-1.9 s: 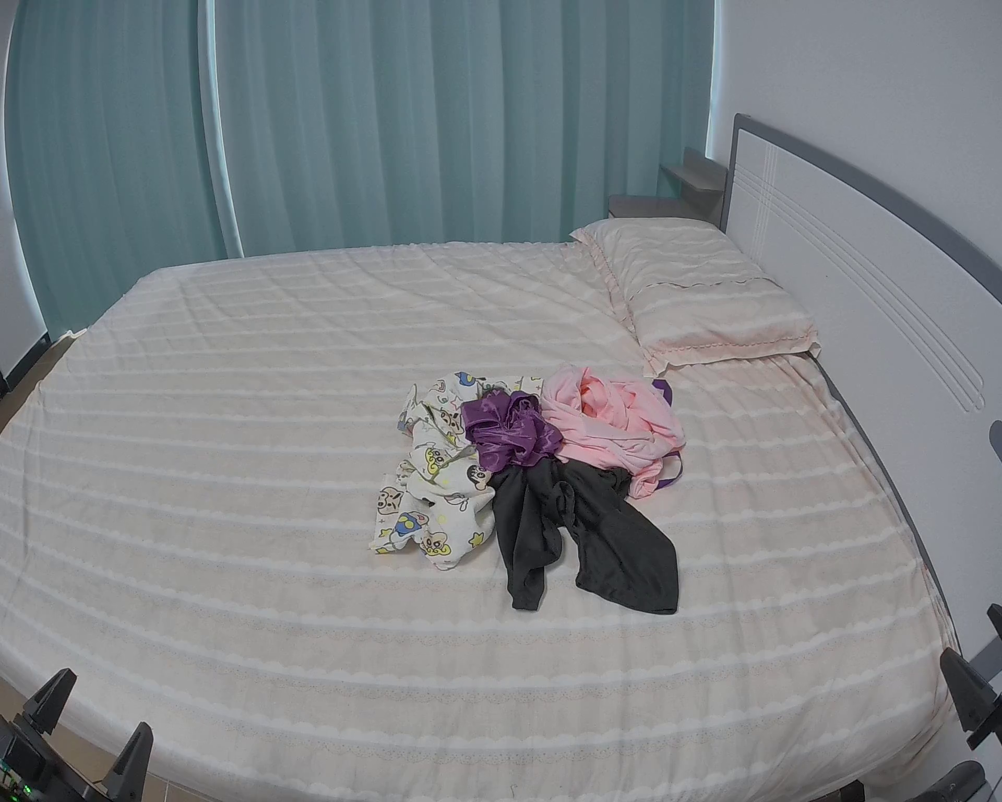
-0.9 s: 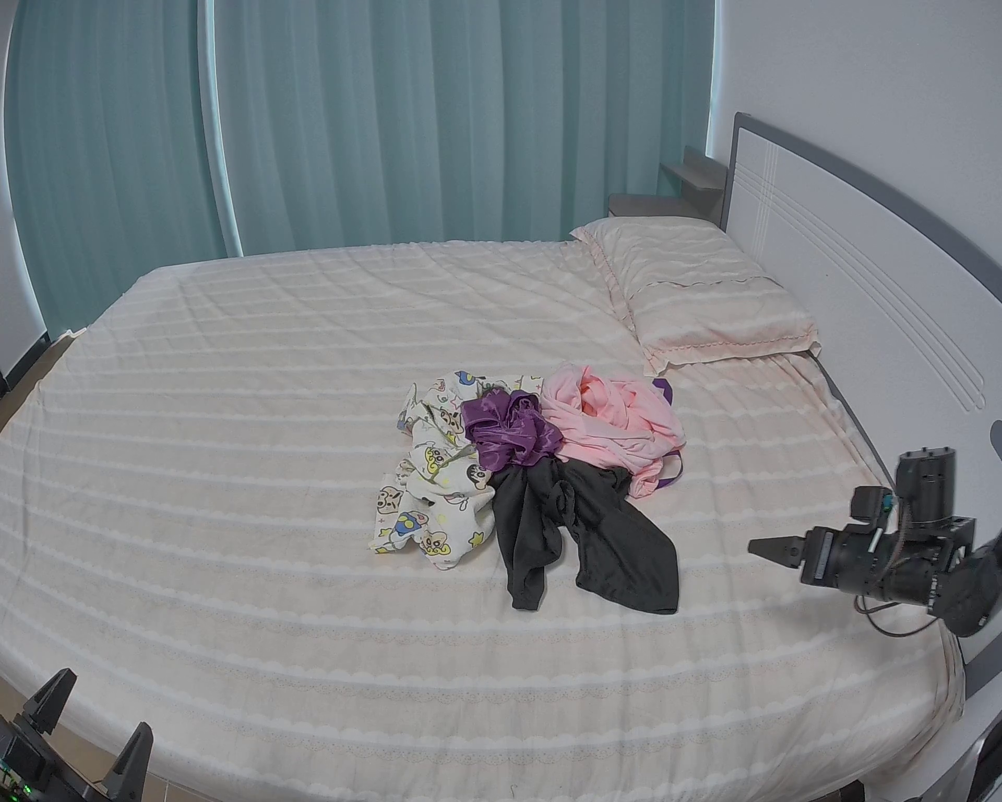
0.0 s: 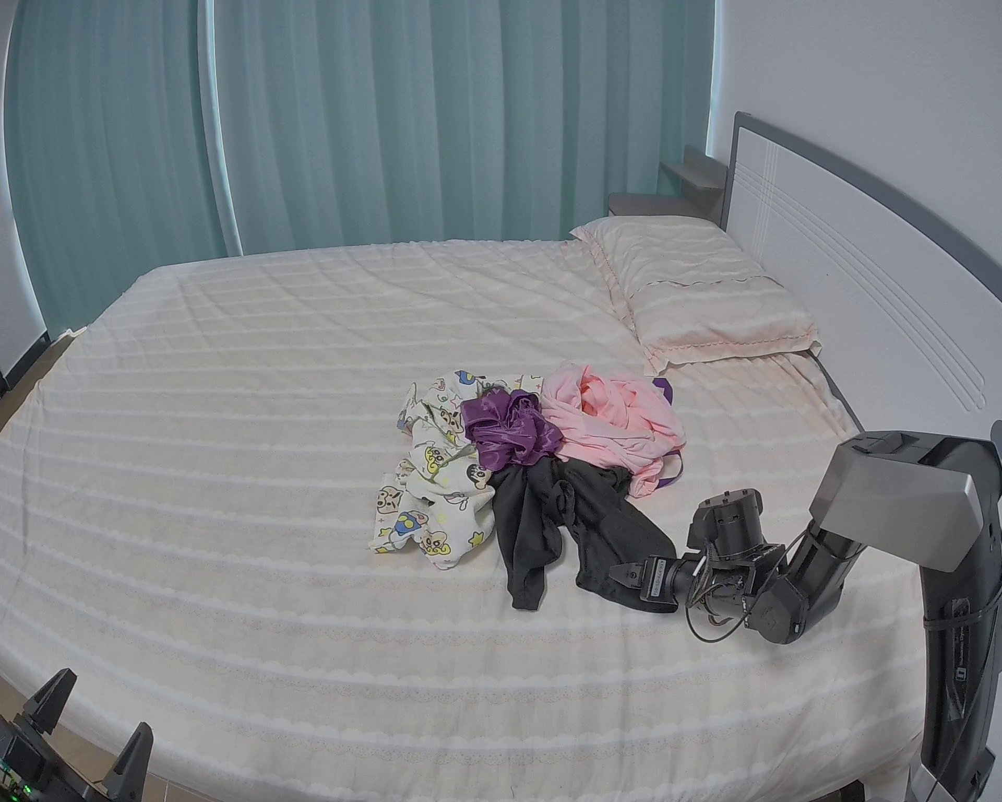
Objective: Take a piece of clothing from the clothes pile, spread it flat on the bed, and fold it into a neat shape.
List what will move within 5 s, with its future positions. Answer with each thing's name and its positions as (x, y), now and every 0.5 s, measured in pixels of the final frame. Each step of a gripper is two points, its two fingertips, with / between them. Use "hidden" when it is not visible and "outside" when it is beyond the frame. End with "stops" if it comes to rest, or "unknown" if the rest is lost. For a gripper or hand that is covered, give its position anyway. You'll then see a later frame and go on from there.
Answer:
black T-shirt: (586, 529) (584, 528) (588, 534) (592, 540) (597, 545) (601, 549) stops
robot's left gripper: (72, 673)/(144, 724) (72, 673)/(144, 724) (72, 673)/(144, 724) (71, 672)/(144, 724) (77, 673)/(153, 732) (78, 672)/(156, 737) (42, 606)/(96, 667) (181, 608)/(250, 647) (304, 610)/(381, 625) (408, 578)/(487, 575) (474, 558)/(546, 551)
robot's right gripper: (615, 569)/(674, 578) (594, 565)/(654, 572) (619, 575)/(623, 576) (660, 596)/(663, 597) (700, 642)/(703, 643) (716, 631)/(718, 632) stops

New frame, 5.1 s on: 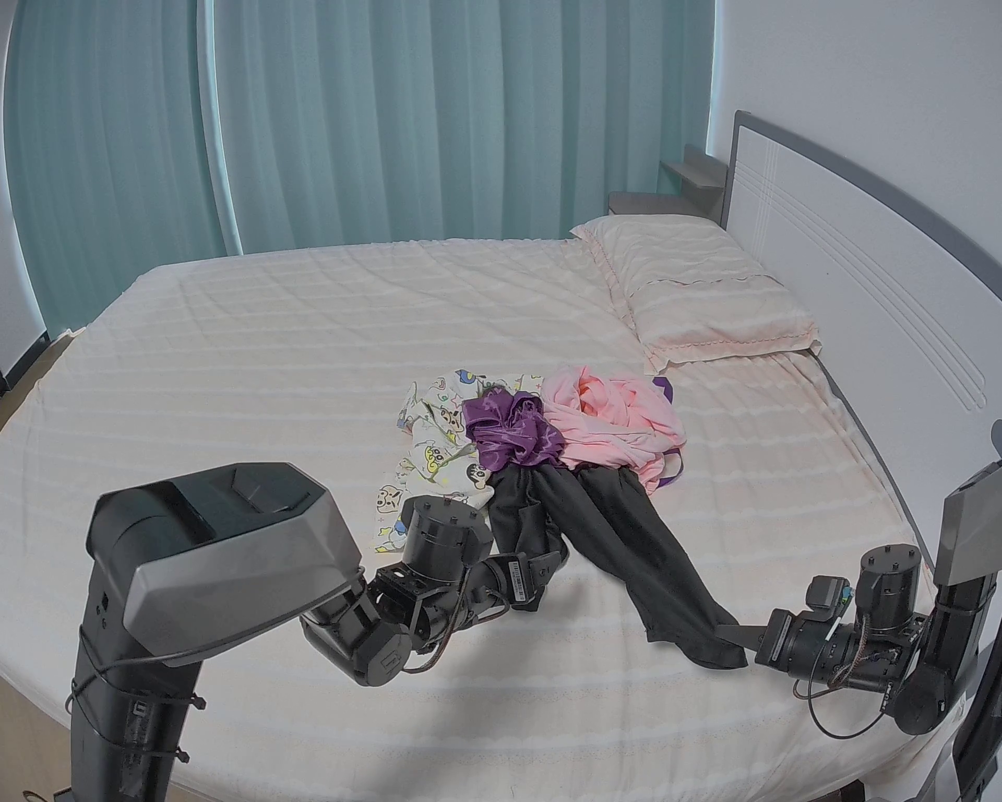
black T-shirt: (606, 553) (606, 553) (605, 552) (597, 547) (568, 533) (520, 561) (501, 583) (506, 575) (509, 568) (516, 560) (514, 570)
robot's left gripper: (480, 562)/(552, 554) (497, 574)/(564, 564) (522, 586)/(528, 585) (476, 588)/(481, 588) (453, 466)/(458, 465) (382, 427)/(386, 423) (342, 481)/(346, 477) (340, 488)/(343, 484) (337, 483)/(340, 479) (321, 467)/(324, 463) (317, 469)/(320, 466)
robot's right gripper: (719, 629)/(721, 630) (716, 630)/(719, 631) (717, 629)/(719, 630) (719, 626)/(721, 628) (683, 484)/(684, 485) (689, 427)/(690, 429) (679, 484)/(680, 485) (687, 484)/(688, 486) (690, 484)/(691, 485) (693, 477)/(694, 478) (679, 499)/(680, 500)

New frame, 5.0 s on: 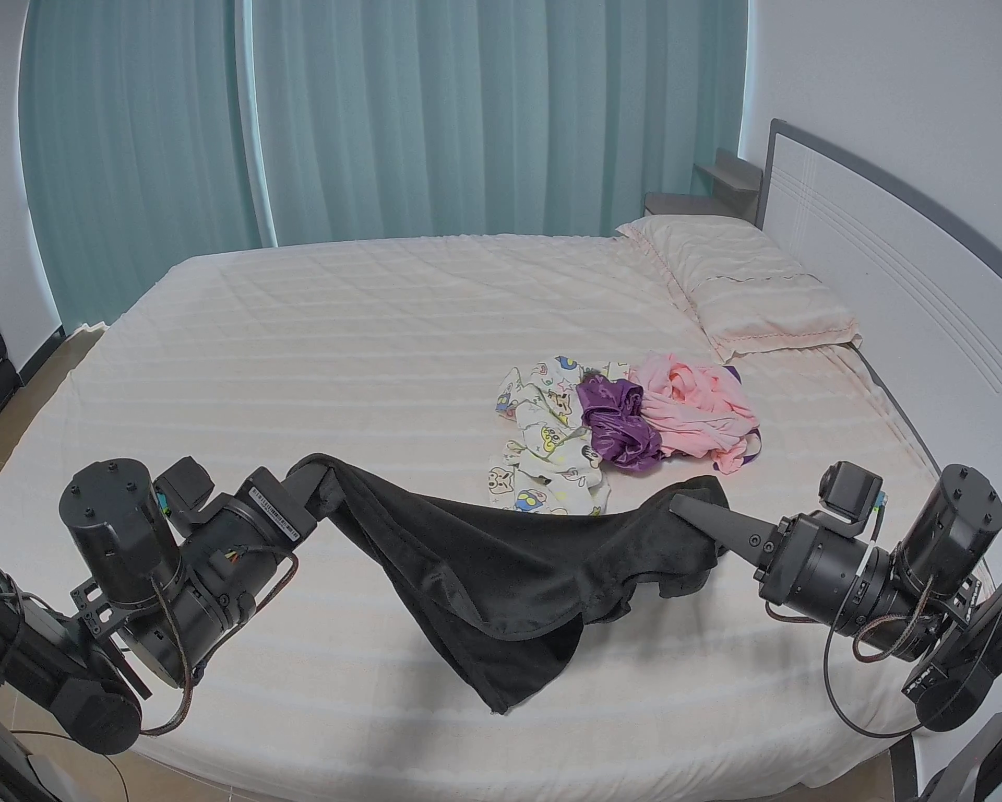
black T-shirt: (514, 570) (517, 578) (523, 586) (527, 591) (534, 595) (552, 578) (612, 528) (591, 486) (555, 512) (542, 561) (542, 600)
robot's left gripper: (317, 469)/(320, 466) (313, 470)/(317, 467) (313, 474)/(317, 471) (313, 476)/(317, 473) (319, 484)/(322, 480) (313, 480)/(316, 477) (244, 418)/(246, 413) (211, 350)/(213, 345) (280, 361)/(284, 356) (325, 387)/(328, 383) (358, 431)/(361, 428)
robot's right gripper: (679, 499)/(680, 500) (674, 508)/(675, 509) (667, 515)/(668, 516) (668, 514)/(669, 515) (671, 509)/(673, 509) (718, 480)/(718, 480) (897, 294)/(893, 296) (892, 52)/(891, 58) (755, 228)/(756, 232) (710, 300)/(711, 303) (692, 348)/(694, 351)

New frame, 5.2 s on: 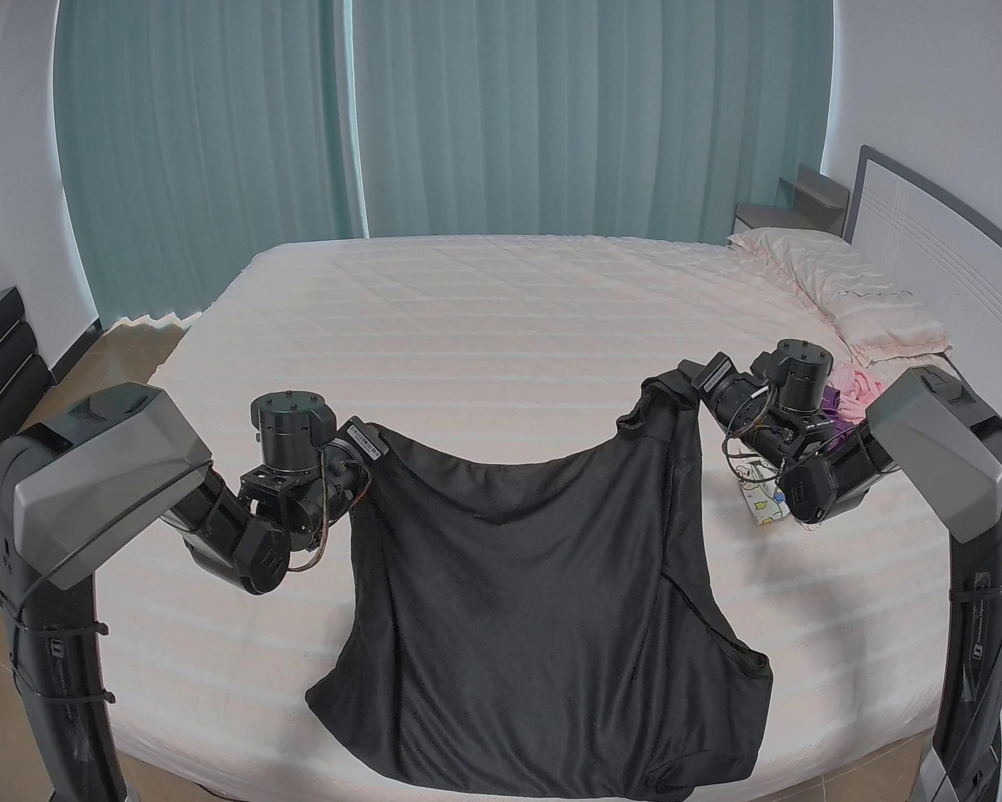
black T-shirt: (542, 611) (543, 625) (543, 633) (543, 633) (543, 633) (543, 633) (550, 626) (558, 619) (559, 618) (558, 604) (556, 576)
robot's left gripper: (357, 446)/(371, 432) (311, 469)/(360, 429) (289, 497)/(334, 451) (295, 541)/(330, 485) (291, 548)/(324, 489) (289, 546)/(322, 487) (290, 547)/(322, 488) (288, 549)/(320, 490) (290, 570)/(324, 513) (299, 591)/(334, 536) (342, 637)/(388, 591)
robot's right gripper: (684, 364)/(689, 371) (685, 389)/(719, 432) (703, 427)/(742, 465) (697, 515)/(745, 530) (645, 562)/(701, 555) (673, 573)/(679, 572) (718, 541)/(721, 541) (759, 528)/(762, 528) (759, 514)/(799, 536) (762, 548)/(798, 580) (759, 578)/(794, 613)

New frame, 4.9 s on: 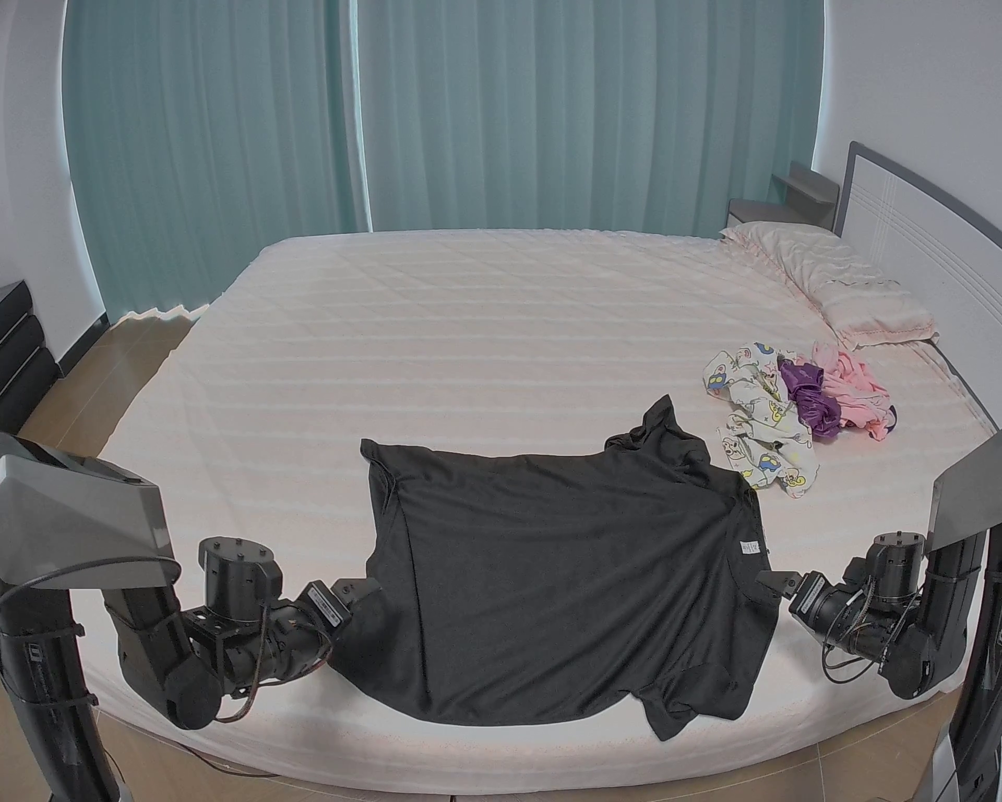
black T-shirt: (556, 576) (556, 573) (556, 573) (556, 572) (551, 564) (551, 564) (551, 564) (551, 564) (550, 561) stops
robot's left gripper: (331, 632)/(374, 583) (354, 620)/(422, 602) (354, 633)/(431, 639) (297, 630)/(369, 635) (235, 630)/(304, 630) (272, 619)/(328, 588) (304, 621)/(352, 583) (307, 637)/(355, 600) (308, 635)/(357, 599) (323, 637)/(376, 605) (306, 642)/(364, 618)
robot's right gripper: (761, 575)/(796, 611) (754, 586)/(790, 620) (751, 591)/(789, 624) (751, 592)/(789, 625) (751, 593)/(789, 626) (745, 602)/(784, 634) (688, 656)/(735, 682) (701, 676)/(707, 680) (744, 611)/(746, 613) (746, 586)/(748, 588) (762, 573)/(764, 575)

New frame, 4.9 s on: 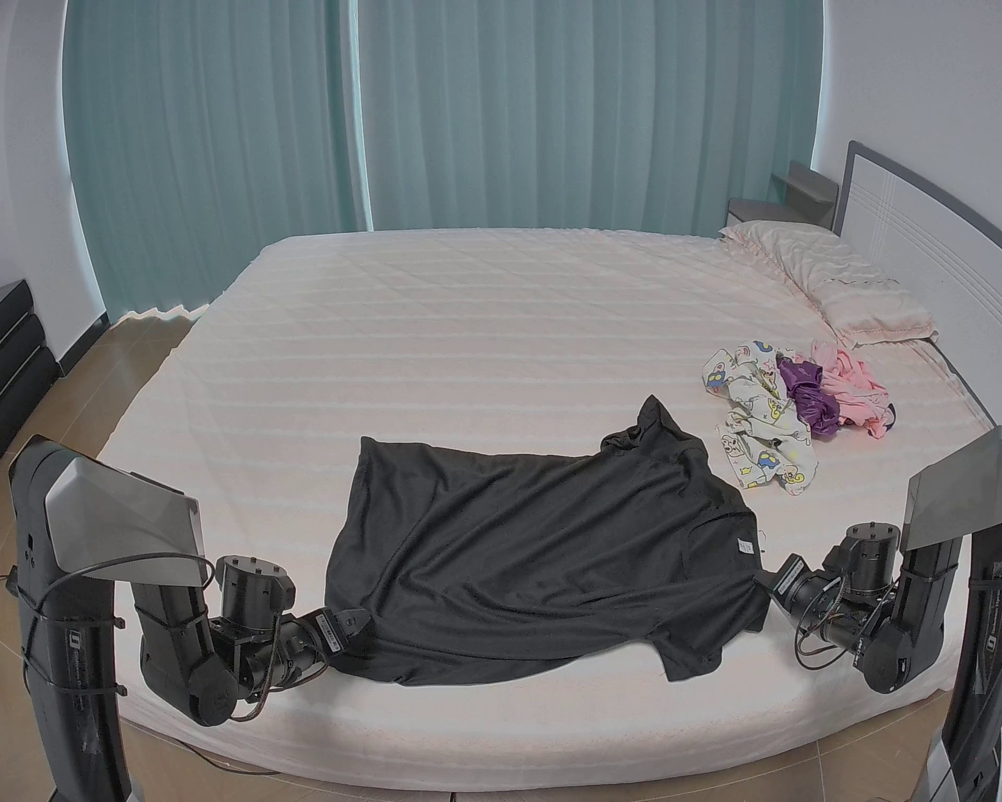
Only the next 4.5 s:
black T-shirt: (549, 555) (549, 553) (549, 555) (549, 557) (554, 561) (559, 571) (561, 581) (555, 596) stops
robot's left gripper: (306, 639)/(364, 614) (322, 648)/(363, 632) (329, 649)/(333, 648) (305, 629)/(309, 628) (289, 621)/(293, 620) (283, 639)/(287, 638) (285, 659)/(289, 658) (275, 684)/(327, 679) (286, 651)/(351, 630) (300, 632)/(358, 597)
robot's right gripper: (759, 575)/(761, 577) (762, 572)/(764, 575) (762, 577)/(764, 579) (767, 605)/(769, 607) (787, 600)/(788, 602) (792, 618)/(794, 619) (795, 650)/(797, 650) (783, 672)/(790, 672) (771, 650)/(811, 653) (765, 653)/(806, 656)

